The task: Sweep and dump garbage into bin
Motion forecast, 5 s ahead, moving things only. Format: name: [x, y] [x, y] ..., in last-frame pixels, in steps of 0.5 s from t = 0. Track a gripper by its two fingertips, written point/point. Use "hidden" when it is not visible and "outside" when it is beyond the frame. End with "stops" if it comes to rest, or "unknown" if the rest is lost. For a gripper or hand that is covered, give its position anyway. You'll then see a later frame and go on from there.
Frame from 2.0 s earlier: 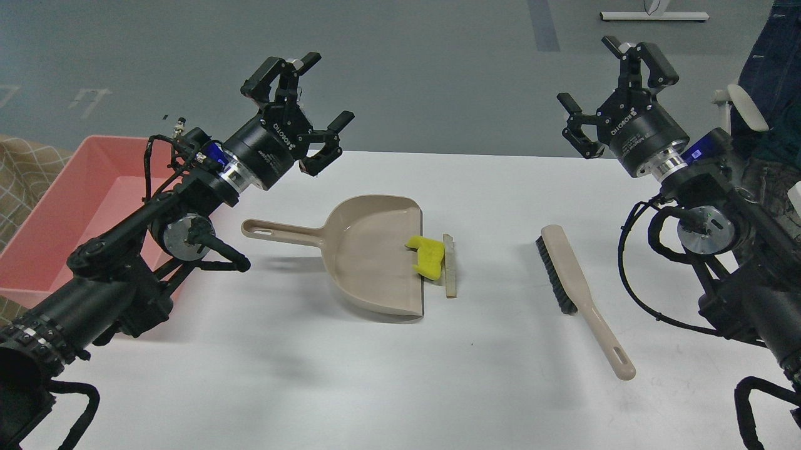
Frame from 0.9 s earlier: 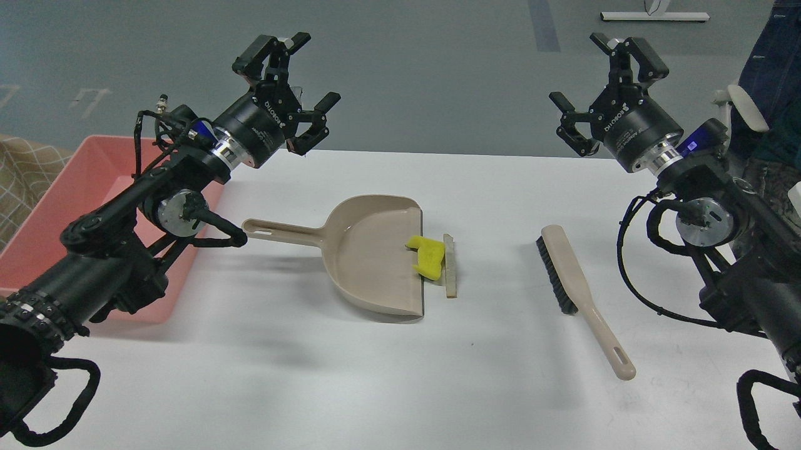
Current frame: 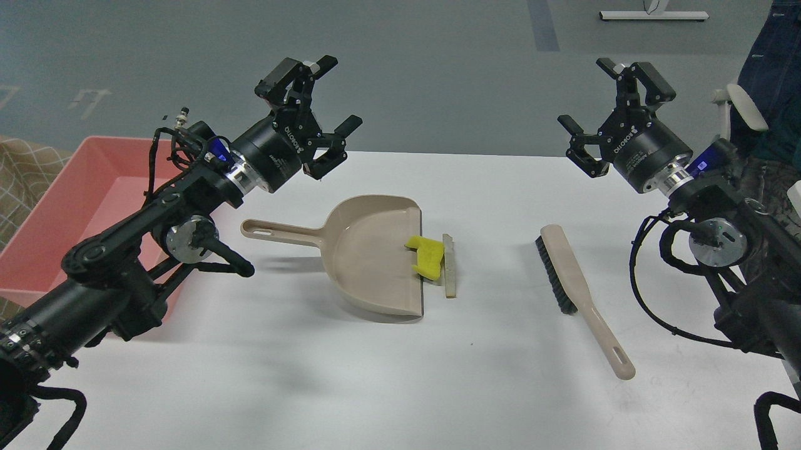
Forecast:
beige dustpan: [359, 252] [359, 252] [359, 252] [359, 252] [359, 252] [359, 252] [359, 252] [359, 252] [360, 251] [365, 246] [368, 237]
yellow and green sponge: [428, 256] [428, 256] [428, 256] [428, 256] [428, 256] [428, 256] [428, 256] [428, 256] [428, 256] [433, 257] [448, 255]
triangular bread slice: [449, 265] [449, 265] [449, 265] [449, 265] [449, 265] [449, 265] [449, 265] [449, 265] [449, 265] [452, 265] [469, 264]
robot's left gripper: [333, 62]/[357, 116] [302, 95]/[317, 145] [293, 184]/[288, 218] [287, 220]/[278, 251] [276, 219]/[271, 254] [281, 210]/[277, 243] [283, 210]/[280, 238] [285, 208]/[283, 230] [287, 221]/[287, 221] [289, 219]/[289, 219] [290, 209]/[290, 209]
robot's right gripper: [602, 62]/[564, 114] [602, 64]/[564, 116] [603, 68]/[565, 120] [603, 69]/[565, 120] [606, 68]/[568, 120] [606, 69]/[568, 120] [606, 69]/[568, 120] [607, 66]/[569, 118] [609, 61]/[570, 113] [628, 71]/[598, 127] [651, 209]/[670, 254]

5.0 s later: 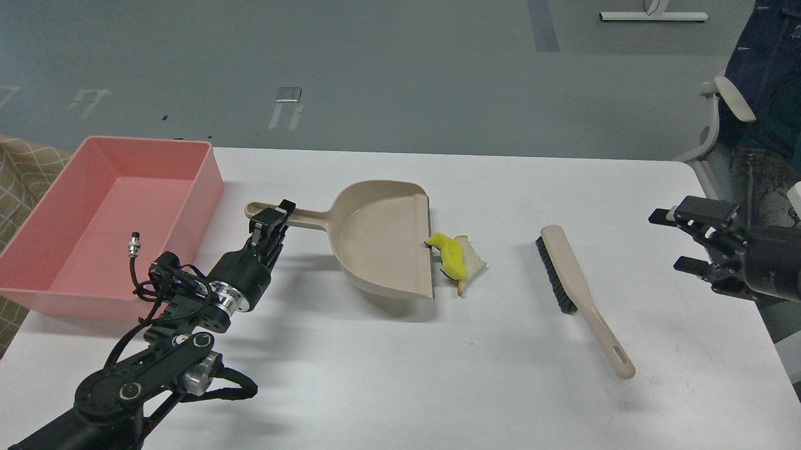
beige dustpan: [368, 236] [371, 236] [372, 239] [373, 238] [373, 237] [373, 236] [373, 235] [374, 234] [368, 238] [362, 252] [355, 252]
beige hand brush: [577, 291] [577, 291] [577, 291] [577, 291] [577, 291] [577, 291] [581, 291] [588, 290] [575, 273] [552, 270] [523, 263]
robot's right gripper: [652, 212]/[672, 257] [650, 276]/[688, 306] [613, 294]/[642, 313] [600, 316]/[629, 332] [591, 321]/[618, 336] [583, 325]/[609, 340] [585, 331]/[601, 340] [591, 336]/[591, 336] [574, 319]/[574, 319] [557, 318]/[557, 318] [522, 306]/[522, 306]

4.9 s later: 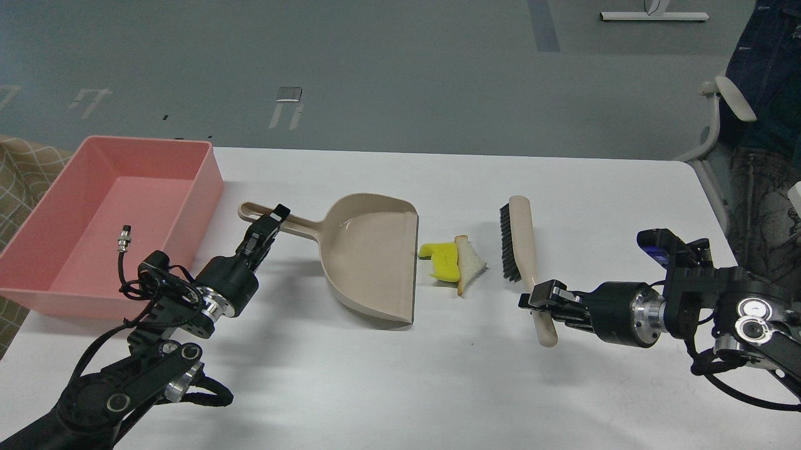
beige dustpan: [355, 252] [355, 252] [355, 252] [355, 252] [355, 252] [358, 252] [360, 251] [349, 226] [298, 171] [168, 135] [77, 124]
beige hand brush: [526, 262] [502, 269] [485, 278] [469, 288] [426, 285] [395, 278] [400, 253] [470, 196] [548, 199] [541, 230] [536, 245]
yellow and green sponge: [442, 260] [442, 260] [428, 264] [414, 269] [393, 269] [366, 265] [362, 261] [351, 237] [299, 183] [162, 148] [67, 141]
triangular bread slice: [469, 264] [468, 264] [454, 268] [439, 272] [412, 275] hidden [387, 274] [380, 244] [332, 187] [202, 152] [110, 148]
robot's left gripper: [283, 214]/[283, 214] [283, 214]/[283, 214] [284, 215]/[284, 215] [284, 212]/[284, 212] [284, 215]/[284, 215] [286, 215]/[286, 215] [288, 215]/[288, 215] [274, 207]/[274, 207] [211, 156]/[211, 156] [51, 97]/[51, 97] outside
robot's right gripper: [526, 308]/[526, 308] [501, 312]/[501, 312] [519, 318]/[519, 318] [483, 334]/[483, 334] [426, 336]/[426, 336] [394, 331]/[394, 331] [402, 305]/[402, 305] [462, 240]/[462, 240] [540, 247]/[540, 247] [535, 281]/[535, 281] [528, 292]/[528, 292]

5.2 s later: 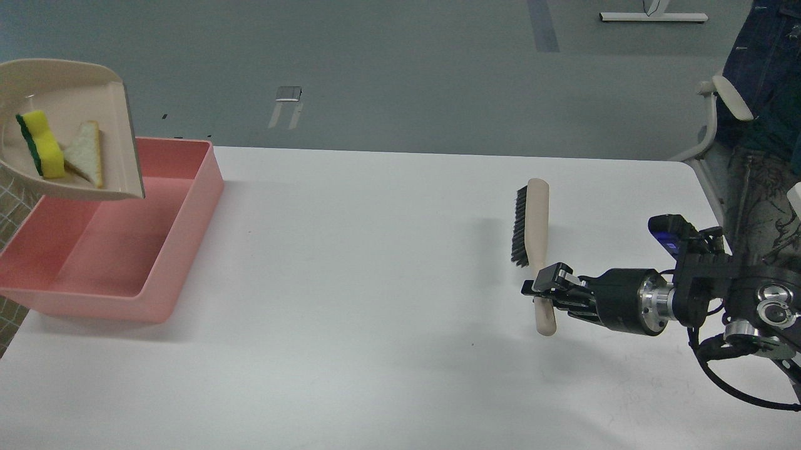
beige dustpan: [53, 125] [31, 146] [20, 111] [115, 73] [296, 140] [370, 215] [368, 236] [365, 246] [362, 252] stops
beige hand brush: [534, 248] [531, 249] [531, 249] [537, 249] [544, 252] [547, 254] [553, 257] [561, 266] [564, 273] [559, 279] [559, 279]
yellow and green sponge: [41, 144] [74, 188] [185, 196] [175, 196] stops
triangular bread slice: [84, 154] [83, 209] [119, 248] stops
robot's left gripper: outside outside outside outside [206, 106]/[206, 106] [295, 177]/[295, 177] [290, 191]/[290, 191] [297, 197]/[292, 210] [303, 204]/[289, 235] [304, 226]/[290, 256] [289, 248]/[275, 277]
robot's right gripper: [528, 293]/[528, 293] [524, 294]/[524, 294] [524, 294]/[524, 294] [529, 294]/[529, 294] [537, 297]/[537, 297] [538, 297]/[538, 297] [548, 301]/[549, 302] [550, 306]/[555, 310] [551, 310]/[559, 318] [545, 299]/[571, 327] [590, 264]/[621, 298]

